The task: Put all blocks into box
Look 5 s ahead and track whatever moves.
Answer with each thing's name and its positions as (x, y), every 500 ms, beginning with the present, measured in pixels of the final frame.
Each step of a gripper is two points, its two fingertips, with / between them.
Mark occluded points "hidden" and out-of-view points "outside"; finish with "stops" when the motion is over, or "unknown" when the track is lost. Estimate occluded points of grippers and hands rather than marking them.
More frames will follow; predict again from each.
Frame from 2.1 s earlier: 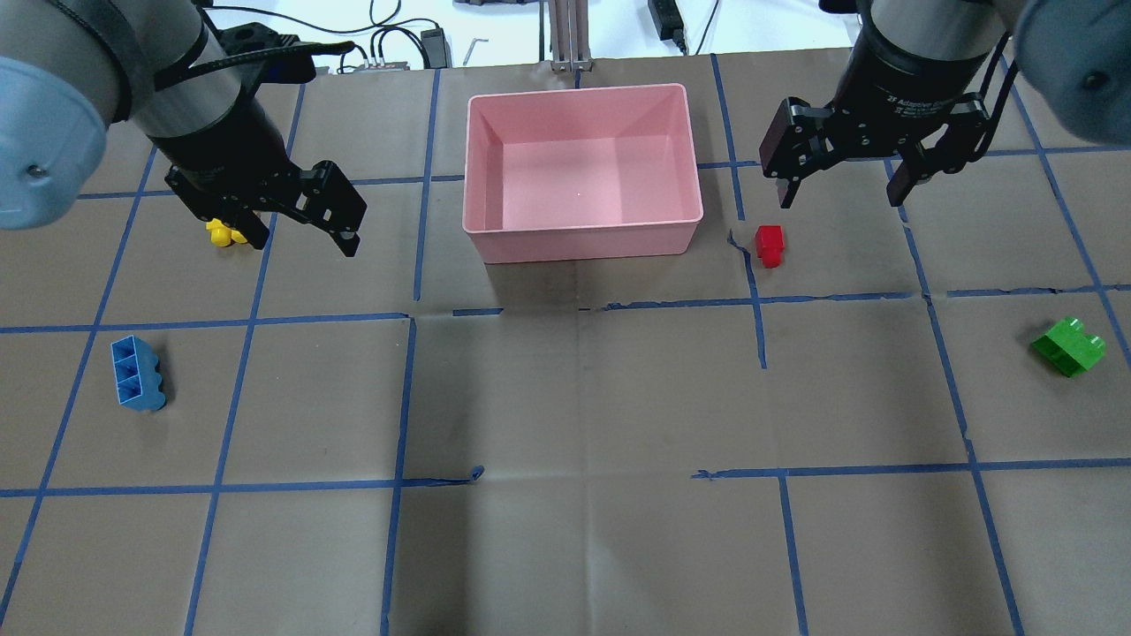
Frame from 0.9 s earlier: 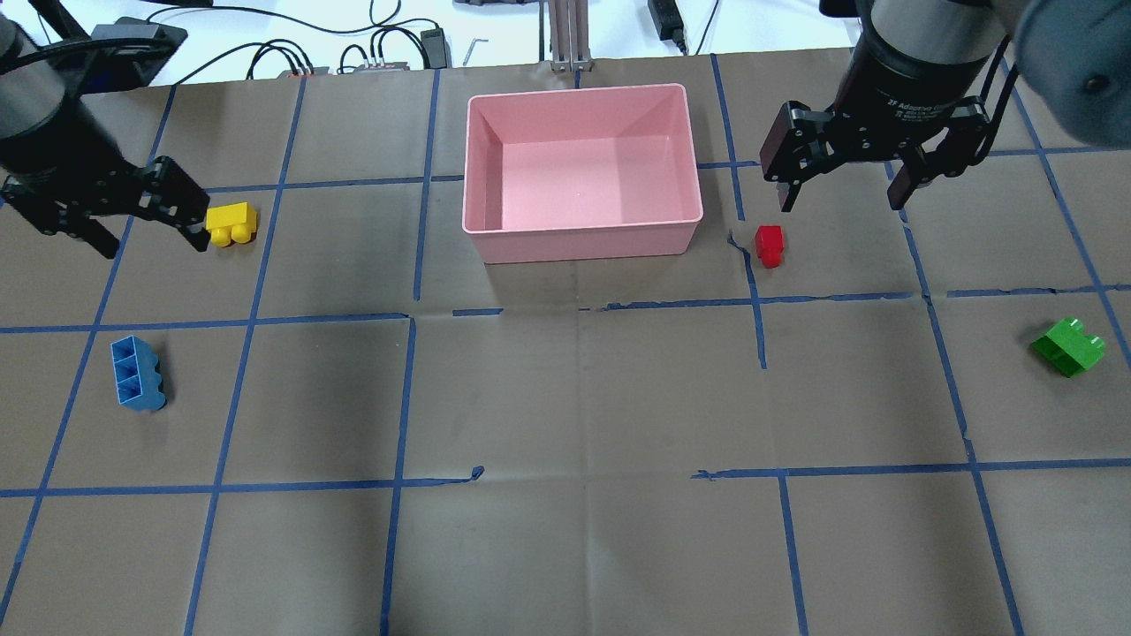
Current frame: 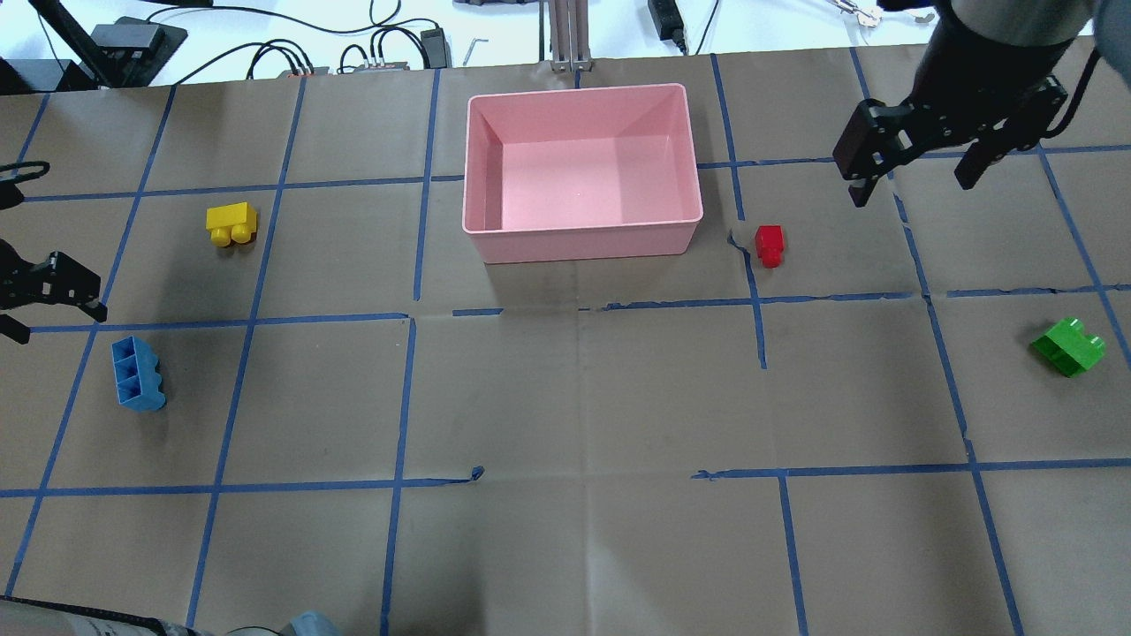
blue block: (138, 373) (138, 373) (136, 373) (137, 355) (163, 277) (330, 168) (424, 164) (499, 181) (567, 196) stops
robot's left gripper: (33, 336)/(104, 316) (88, 359)/(151, 341) (112, 367)/(156, 355) (118, 348)/(142, 342) (195, 209)/(220, 210) (366, 124)/(390, 130) (492, 112)/(516, 118) (481, 108)/(539, 121) (342, 120)/(406, 126) (205, 177)/(261, 191) (183, 191)/(219, 224)
robot's right gripper: (866, 200)/(963, 183) (1011, 205)/(1089, 170) outside outside (1126, 317)/outside (1079, 338)/(1106, 296) (1066, 348)/(1091, 303) (1063, 362)/(1087, 319) (1062, 370)/(1084, 327) (1061, 366)/(1077, 338) (1077, 350)/(1094, 321)

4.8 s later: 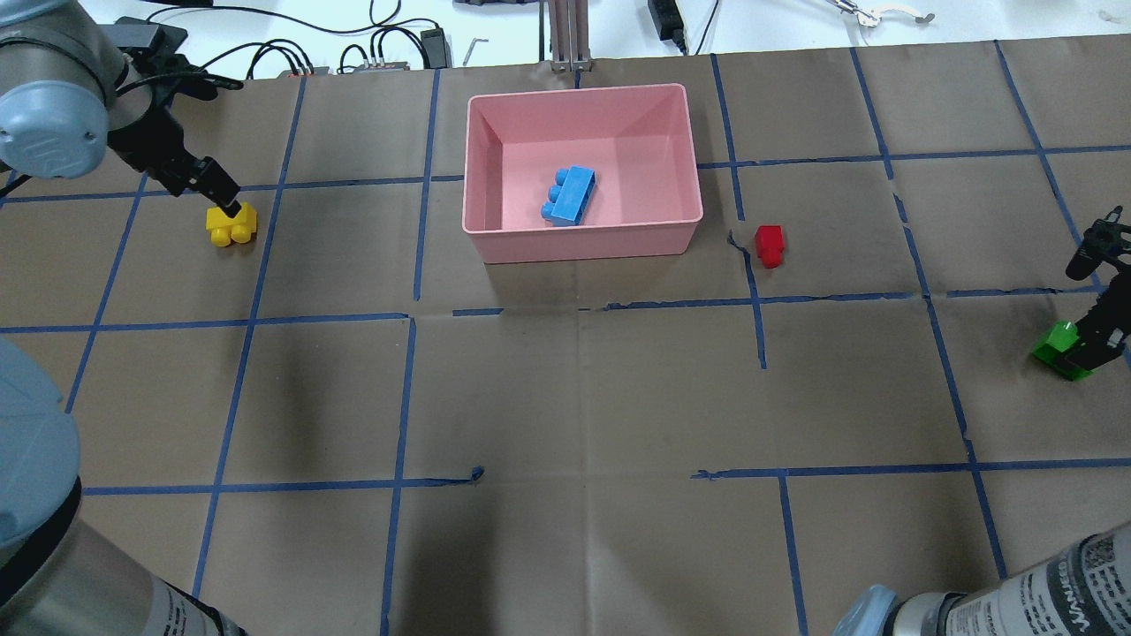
green block: (1067, 352) (1102, 316) (1050, 228) (820, 170) (692, 166) (613, 212) (601, 221) stops
yellow block: (232, 224) (232, 224) (232, 224) (235, 223) (235, 223) (231, 223) (225, 218) (302, 173) (398, 124) (499, 151) (519, 163)
robot's left gripper: (178, 193)/(223, 218) (202, 188)/(218, 232) (223, 204)/(229, 250) (221, 197)/(226, 243) (224, 198)/(229, 245) (223, 216)/(228, 246) (211, 207)/(219, 236) (248, 165)/(262, 194) (385, 120)/(398, 153) (486, 145)/(509, 172) (508, 148)/(538, 177)
robot's right gripper: (1066, 361)/(1082, 332) (1103, 315)/(1124, 284) (1007, 220)/(1035, 190) (783, 174)/(822, 152) (621, 183)/(661, 167) (599, 182)/(648, 162) (641, 154)/(698, 131) (779, 153)/(834, 130) (798, 214)/(856, 205) (751, 233)/(809, 231) (740, 244)/(796, 241)

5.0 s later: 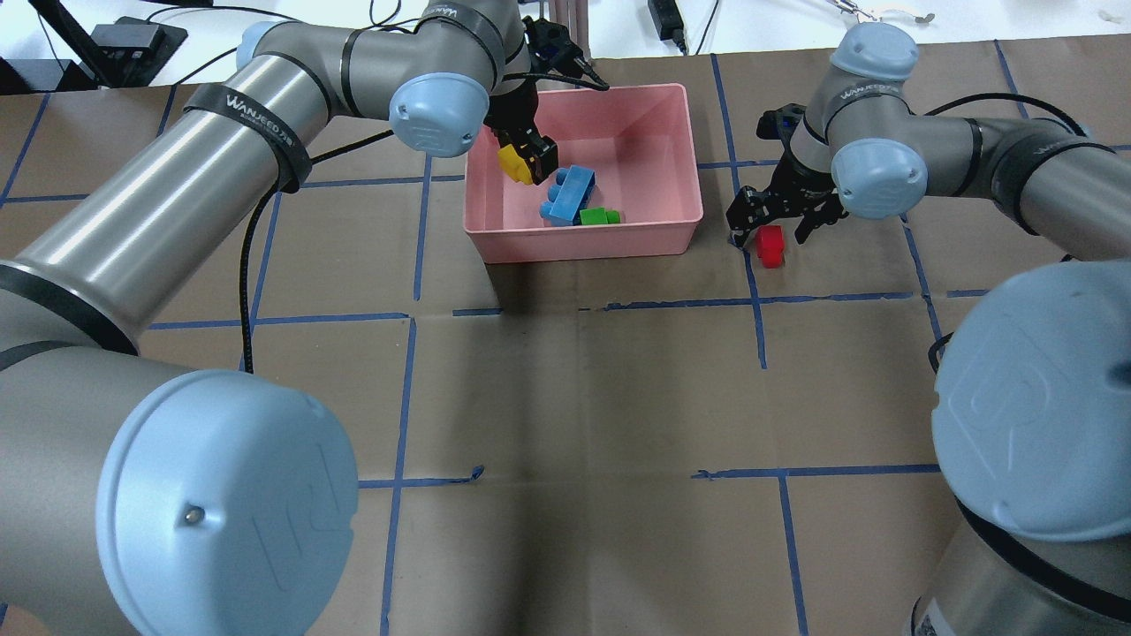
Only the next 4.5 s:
yellow block: (520, 163) (499, 196) (491, 208) stops
red block: (771, 246) (780, 246) (796, 224) (806, 189) (722, 171) (640, 175) (622, 185) (611, 191) stops
robot's left gripper: (508, 149)/(538, 177) (470, 131)/(514, 171) (383, 132)/(435, 172) (292, 199)/(360, 224) (272, 222)/(357, 219) (266, 224)/(354, 214) stops
robot's right gripper: (740, 244)/(796, 241) (751, 251)/(788, 248) (777, 239)/(798, 235) (787, 180)/(810, 175) (681, 170)/(706, 168) (592, 181)/(616, 182) (578, 165)/(630, 166) (650, 144)/(722, 147) (754, 177)/(841, 177) (786, 225)/(883, 224)

